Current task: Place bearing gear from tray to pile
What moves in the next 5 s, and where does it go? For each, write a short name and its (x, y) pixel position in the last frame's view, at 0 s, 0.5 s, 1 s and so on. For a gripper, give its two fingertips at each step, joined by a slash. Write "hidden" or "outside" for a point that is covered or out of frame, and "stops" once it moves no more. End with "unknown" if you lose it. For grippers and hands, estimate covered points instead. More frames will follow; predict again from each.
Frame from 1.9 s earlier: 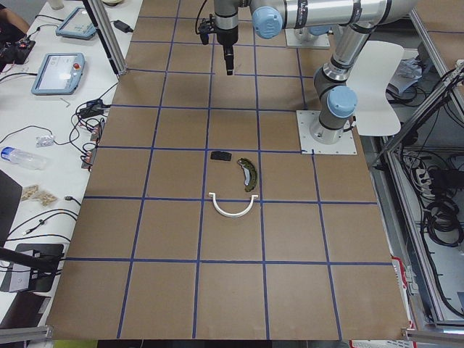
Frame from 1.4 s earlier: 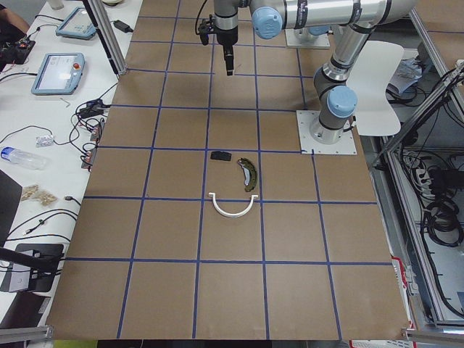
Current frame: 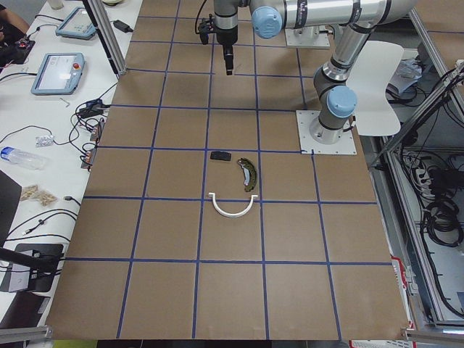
robot's left gripper: (230, 76)/(228, 61) (230, 76)/(228, 61) (230, 76)/(228, 61) (230, 75)/(228, 61) (230, 75)/(228, 60) (230, 74)/(228, 59) (226, 72)/(224, 57) (223, 71)/(221, 56) (224, 67)/(222, 52) (220, 72)/(219, 57) (215, 68)/(216, 52)
robot's right gripper: outside outside outside outside outside outside outside outside outside (215, 18)/(216, 15) (221, 64)/(223, 62)

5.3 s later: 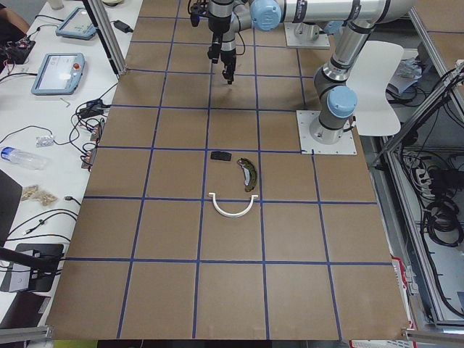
small black bearing gear: (229, 83) (228, 85) (228, 87) (228, 88) (228, 88) (228, 88) (228, 88) (228, 88) (228, 88) (228, 88) (222, 89)
robot's left gripper: (215, 64)/(217, 48) (225, 68)/(228, 53) (228, 75)/(230, 59) (220, 81)/(223, 67) (225, 82)/(229, 69) (223, 85)/(227, 72) (223, 90)/(226, 79) (223, 92)/(227, 82) (224, 92)/(228, 83) (225, 93)/(228, 84) (226, 91)/(227, 88)
robot's right gripper: (230, 83)/(231, 81) (225, 81)/(228, 74) (213, 39)/(214, 30) (215, 0)/outside outside outside outside outside outside outside outside

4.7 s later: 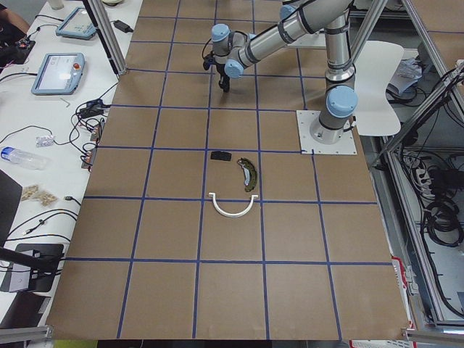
small black bearing gear: (228, 88) (217, 90) (206, 93) (208, 113) (214, 139) (220, 165) (223, 170) stops
small black bearing gear: hidden hidden (218, 8) (223, 29) (230, 57) (237, 85) (237, 85) hidden hidden hidden (237, 85)
robot's left gripper: (226, 92)/(228, 87) (224, 90)/(225, 86) (209, 92)/(210, 89) (201, 120)/(202, 116) (212, 155)/(212, 150) (223, 164)/(224, 159) (225, 168)/(225, 163) (225, 173)/(225, 167) (222, 175)/(223, 158) (207, 138)/(209, 122) (208, 102)/(212, 88)
robot's right gripper: outside outside (217, 2)/(217, 0) (225, 30)/(226, 28) (234, 69)/(234, 66) (237, 86)/(237, 82) (228, 72)/(230, 62) (220, 28)/(221, 18) outside outside outside

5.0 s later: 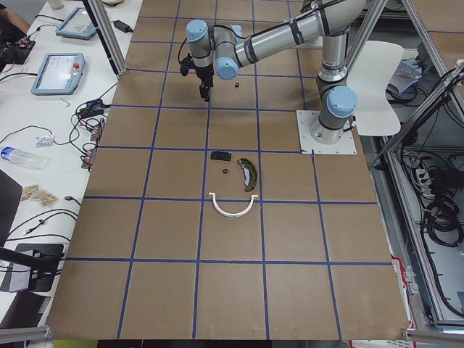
small black bearing gear: (237, 85) (237, 85) (237, 85) (237, 85) (237, 85) (237, 85) (236, 84) (235, 84) (227, 103) (218, 128) (208, 154)
robot's left gripper: (208, 101)/(212, 88) (217, 84)/(220, 71) (224, 89)/(228, 76) (229, 89)/(232, 77) (232, 90)/(235, 79) (233, 90)/(236, 81) (235, 88)/(235, 85) (234, 86)/(234, 84) (223, 88)/(223, 86) (204, 109)/(204, 106) (205, 150)/(205, 147)

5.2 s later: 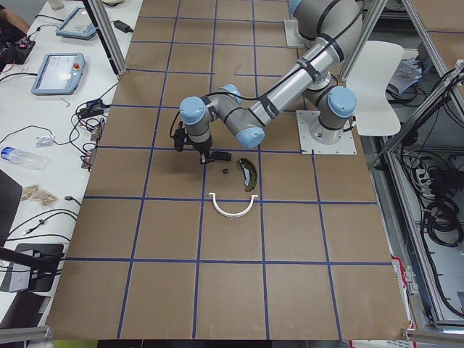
small black bearing gear: (205, 162) (209, 168) (214, 174) (217, 179) (220, 178) stops
robot's left gripper: (208, 160)/(208, 158) (214, 173)/(215, 170) (217, 176)/(217, 174) (221, 178)/(221, 175) (221, 181)/(221, 172) (216, 182)/(217, 166) (201, 146)/(202, 130) (200, 95)/(201, 81) (211, 71)/(214, 56) (214, 68)/(217, 53) (216, 67)/(220, 52)

